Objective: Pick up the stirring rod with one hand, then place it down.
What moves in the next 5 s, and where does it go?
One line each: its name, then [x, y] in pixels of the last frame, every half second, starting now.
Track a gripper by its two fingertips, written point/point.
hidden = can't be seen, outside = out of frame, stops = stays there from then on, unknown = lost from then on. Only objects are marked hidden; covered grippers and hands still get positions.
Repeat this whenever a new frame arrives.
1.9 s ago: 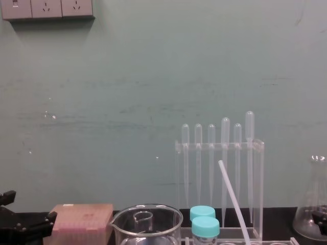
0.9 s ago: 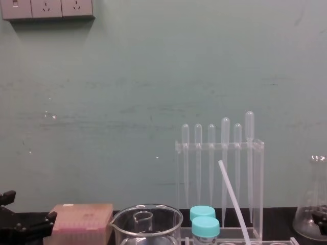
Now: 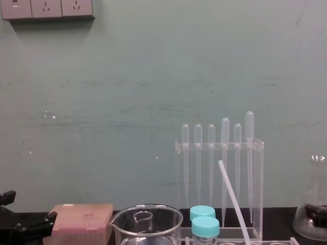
white plastic stirring rod: [242, 223] [242, 223] [242, 223] [242, 223] [242, 223] [242, 222] [243, 221] [245, 208] [252, 161] [260, 114] [263, 95]
right black gripper: [307, 210]/[326, 199] [249, 168]/[281, 164] [212, 182]/[242, 180] [216, 182]/[238, 180] [220, 181]/[234, 181] [225, 181]/[229, 181] [227, 180]/[229, 179] [230, 164]/[232, 163] [242, 114]/[243, 115] [253, 64]/[255, 66] [259, 44]/[260, 46]

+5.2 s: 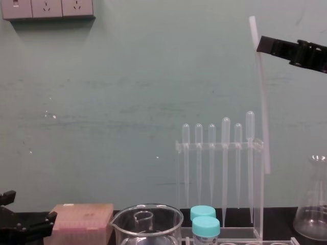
white plastic stirring rod: [264, 95] [260, 99] [257, 104] [258, 105] [260, 104] [261, 105] [260, 116] [258, 156] [252, 176] [247, 185] [246, 192]
right black gripper: [260, 43]/[261, 46] [255, 47]/[256, 50] [252, 53]/[253, 55] [252, 53]/[254, 55] [254, 53]/[256, 55] [256, 53]/[257, 55] [255, 65]/[257, 66] [250, 106]/[254, 106] [243, 127]/[247, 125] [238, 136]/[242, 134] [237, 144]/[241, 143]

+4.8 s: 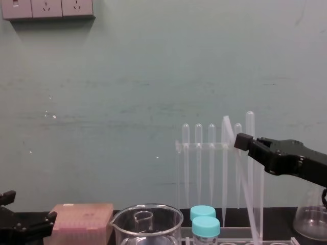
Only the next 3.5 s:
white plastic stirring rod: [246, 189] [247, 197] [246, 203] [245, 210] [241, 217] [237, 223] stops
right black gripper: [236, 141]/[241, 139] [238, 150]/[242, 148] [238, 157]/[242, 155] [236, 164]/[240, 163] [232, 169]/[239, 166] [225, 170]/[240, 163] [261, 166]/[292, 159] [299, 190]/[323, 181]

